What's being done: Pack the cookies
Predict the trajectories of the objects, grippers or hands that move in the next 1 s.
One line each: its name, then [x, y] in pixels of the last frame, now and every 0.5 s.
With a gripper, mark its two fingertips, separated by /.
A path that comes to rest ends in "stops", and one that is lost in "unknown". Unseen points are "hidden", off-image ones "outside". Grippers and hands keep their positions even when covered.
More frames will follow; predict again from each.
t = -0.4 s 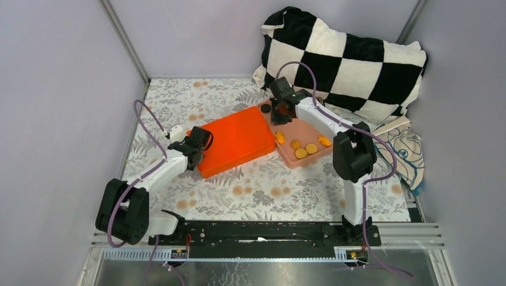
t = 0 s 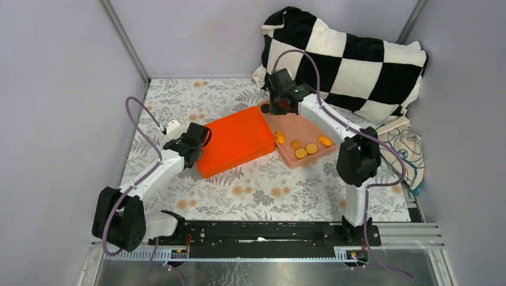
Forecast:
robot's left gripper: [189, 155]/[189, 155] [183, 138]/[183, 138] [184, 140]/[184, 140]
robot's right gripper: [273, 113]/[273, 113] [263, 133]/[263, 133] [262, 123]/[262, 123]

